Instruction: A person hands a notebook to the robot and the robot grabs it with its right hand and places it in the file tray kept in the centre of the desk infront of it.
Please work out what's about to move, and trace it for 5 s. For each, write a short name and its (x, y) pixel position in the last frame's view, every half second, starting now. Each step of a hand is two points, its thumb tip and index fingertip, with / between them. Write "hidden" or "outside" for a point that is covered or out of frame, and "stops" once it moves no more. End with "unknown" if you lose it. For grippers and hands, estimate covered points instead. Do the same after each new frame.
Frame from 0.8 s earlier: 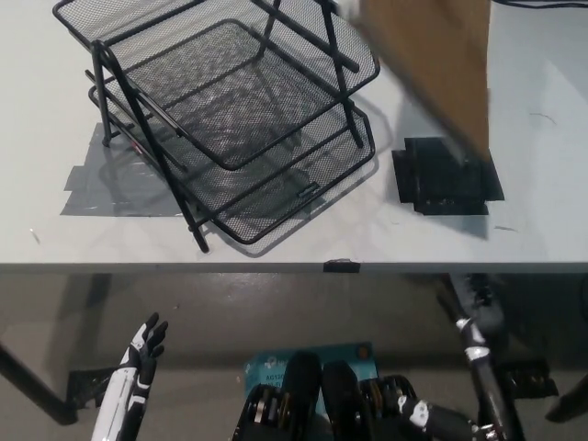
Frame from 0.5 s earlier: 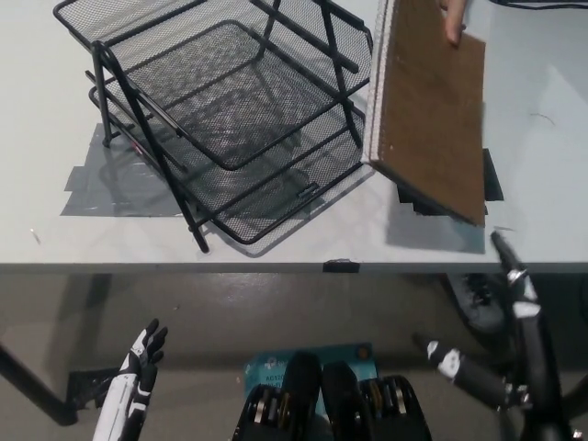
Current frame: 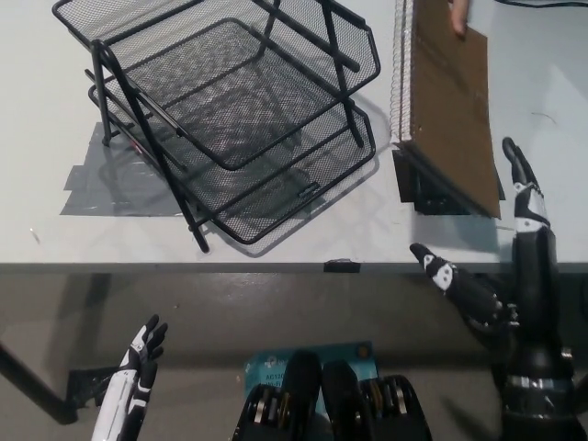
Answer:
brown spiral notebook: (443, 97) (441, 92) (444, 84) (443, 61) (452, 45) hidden (482, 5) (348, 35) (251, 80) (263, 91) (289, 68)
left robot hand: (151, 361)/(155, 316) (154, 353)/(158, 306) (155, 349)/(158, 302) (155, 348)/(157, 301) (155, 343)/(158, 295) (155, 339)/(159, 292) (155, 337)/(159, 290) stops
right robot hand: (412, 247)/(507, 140) (397, 186)/(472, 84) (404, 154)/(475, 51) (428, 134)/(460, 65) (450, 93)/(467, 67) (510, 30)/(526, 24) (508, 18)/(535, 0) (383, 61)/(390, 40) (311, 107)/(301, 95) (323, 116)/(314, 106) (344, 95)/(336, 82)
human hand: (459, 36)/(439, 17) (459, 29)/(439, 11) (458, 24)/(439, 6) (451, 11)/(431, 2) (450, 8)/(422, 18) outside outside outside outside outside outside

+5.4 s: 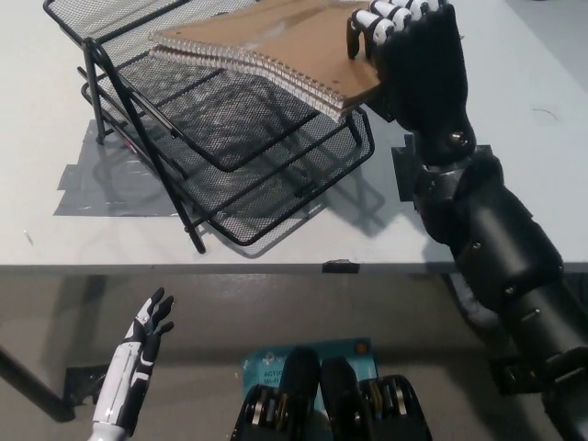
brown spiral notebook: (310, 44) (294, 51) (258, 56) (243, 45) (233, 39) (228, 51) (249, 56) (264, 70) (266, 78) stops
left robot hand: (156, 333)/(162, 289) (159, 334)/(164, 289) (163, 336)/(168, 289) (167, 337)/(172, 288) (169, 334)/(174, 286) (170, 335)/(175, 288) (171, 335)/(175, 292) (171, 334)/(175, 293) (172, 330)/(176, 290) stops
right robot hand: (358, 74)/(352, 57) (345, 81)/(336, 64) (301, 87)/(293, 74) (282, 76)/(274, 62) (269, 72)/(257, 47) (253, 88)/(227, 16) (277, 105)/(264, 0) (368, 115)/(377, 2) (463, 134)/(484, 24) (456, 255)/(494, 130) (403, 391)/(445, 268)

